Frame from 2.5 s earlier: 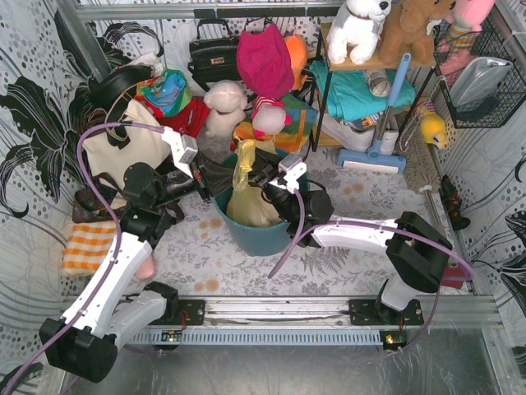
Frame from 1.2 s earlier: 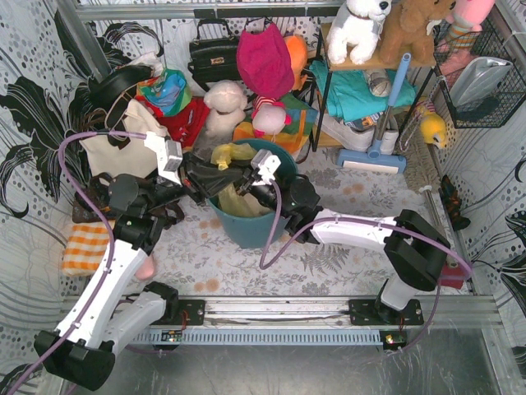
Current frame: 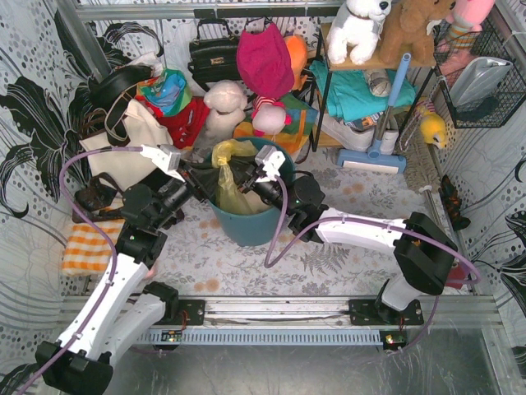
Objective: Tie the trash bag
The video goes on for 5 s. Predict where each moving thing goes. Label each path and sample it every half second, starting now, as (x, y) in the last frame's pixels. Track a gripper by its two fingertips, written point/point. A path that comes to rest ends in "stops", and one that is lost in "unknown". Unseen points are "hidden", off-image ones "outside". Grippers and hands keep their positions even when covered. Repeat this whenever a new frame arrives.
robot's left gripper: (224, 165)/(229, 168) (233, 173)/(233, 173) (235, 176)/(235, 176) (231, 177)/(235, 182) (215, 170)/(226, 177) (197, 157)/(213, 162) (226, 161)/(228, 162) (229, 162)/(230, 164) (228, 165)/(231, 168) (205, 162)/(218, 173) (187, 153)/(198, 153)
robot's right gripper: (219, 154)/(219, 154) (210, 148)/(210, 148) (206, 151)/(206, 151) (208, 148)/(208, 148) (207, 150)/(207, 150) (206, 152)/(206, 152) (215, 149)/(215, 149) (215, 155)/(215, 155) (207, 158)/(207, 158) stops

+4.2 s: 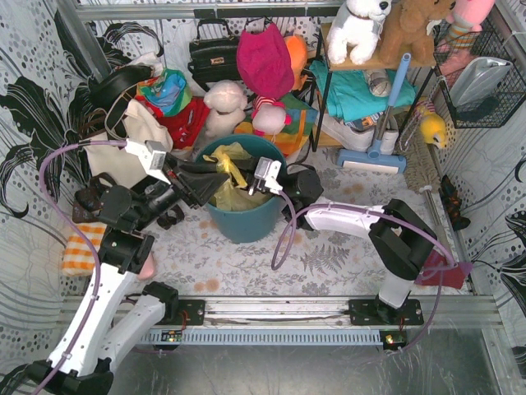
robot's left gripper: (224, 167)/(231, 176) (183, 153)/(198, 159) (197, 159)/(207, 158) (209, 159)/(216, 158) (214, 155)/(214, 155) (204, 154)/(204, 154) (195, 151)/(195, 151) (198, 145)/(198, 145) (205, 142)/(205, 142) (211, 142)/(211, 142) (213, 142)/(213, 142)
robot's right gripper: (208, 158)/(208, 158) (209, 159)/(209, 159) (208, 160)/(208, 160) (207, 161)/(207, 161) (208, 161)/(208, 161) (208, 162)/(208, 162) (211, 167)/(213, 161) (224, 170)/(230, 155) (217, 184)/(225, 152) (217, 177)/(223, 143) (216, 154)/(226, 132)

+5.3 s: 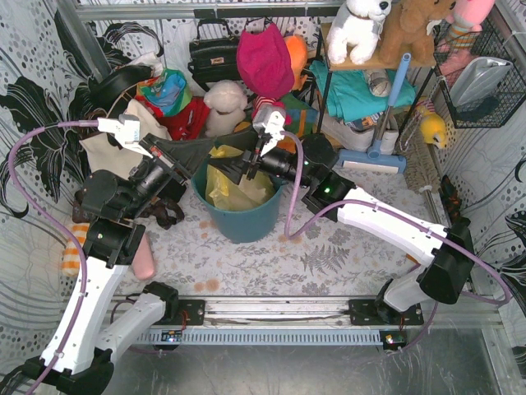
robot's left gripper: (214, 142)/(214, 142) (206, 139)/(215, 143) (206, 144)/(223, 151) (216, 142)/(224, 146) (216, 137)/(223, 139) (219, 137)/(219, 137) (219, 139)/(219, 139) (219, 139)/(219, 139) (218, 134)/(218, 134) (227, 126)/(227, 126) (225, 128)/(225, 128)
robot's right gripper: (209, 157)/(217, 139) (213, 147)/(213, 147) (213, 147)/(213, 147) (215, 143)/(215, 143) (213, 147)/(213, 147) (213, 149)/(215, 145) (232, 157)/(248, 141) (233, 172)/(240, 167) (240, 166)/(240, 166) (248, 198)/(248, 198) (261, 231)/(261, 231)

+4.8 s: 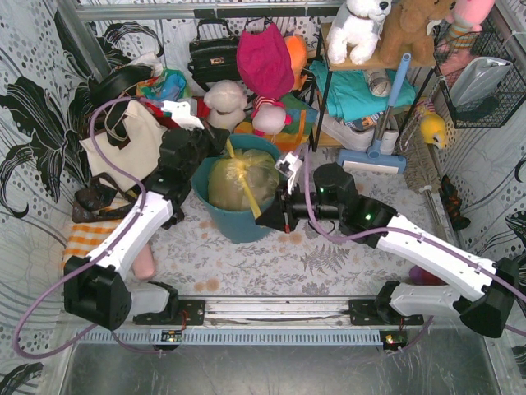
robot's left gripper: (227, 130)/(227, 130) (222, 125)/(222, 125) (234, 126)/(234, 126) (237, 125)/(237, 125) (238, 125)/(238, 125) (234, 93)/(234, 93) (229, 118)/(229, 118) (233, 96)/(233, 96) (238, 111)/(238, 111) (238, 98)/(238, 98) (236, 121)/(236, 121)
robot's right gripper: (255, 221)/(255, 221) (260, 234)/(260, 234) (253, 204)/(266, 191) (242, 201)/(256, 195) (243, 199)/(243, 199) (248, 172)/(248, 172) (249, 196)/(249, 196) (241, 179)/(253, 173) (231, 193)/(241, 191) (234, 176)/(234, 176) (240, 193)/(240, 193)

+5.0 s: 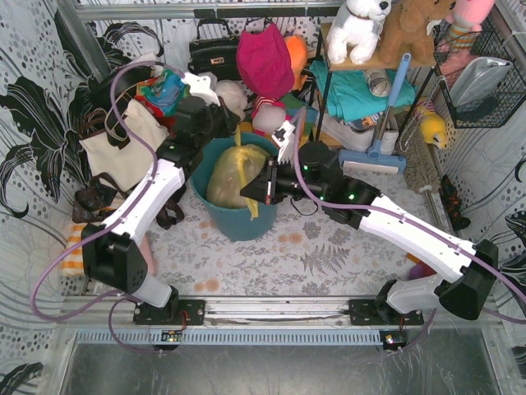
robot's left gripper: (237, 115)/(237, 115) (230, 95)/(230, 95) (232, 100)/(232, 100) (233, 122)/(233, 122) (252, 107)/(252, 107) (255, 113)/(260, 116) (216, 99)/(241, 104) (168, 138)/(200, 130) (140, 195)/(165, 177) (148, 198)/(174, 186) (163, 188)/(191, 184)
robot's right gripper: (241, 191)/(241, 191) (237, 174)/(237, 174) (233, 174)/(233, 174) (241, 201)/(241, 201) (228, 150)/(228, 150) (223, 146)/(225, 145) (242, 134)/(261, 125) (324, 125)/(358, 124) (385, 181)/(414, 188) (387, 202)/(413, 210) (373, 193)/(400, 197)

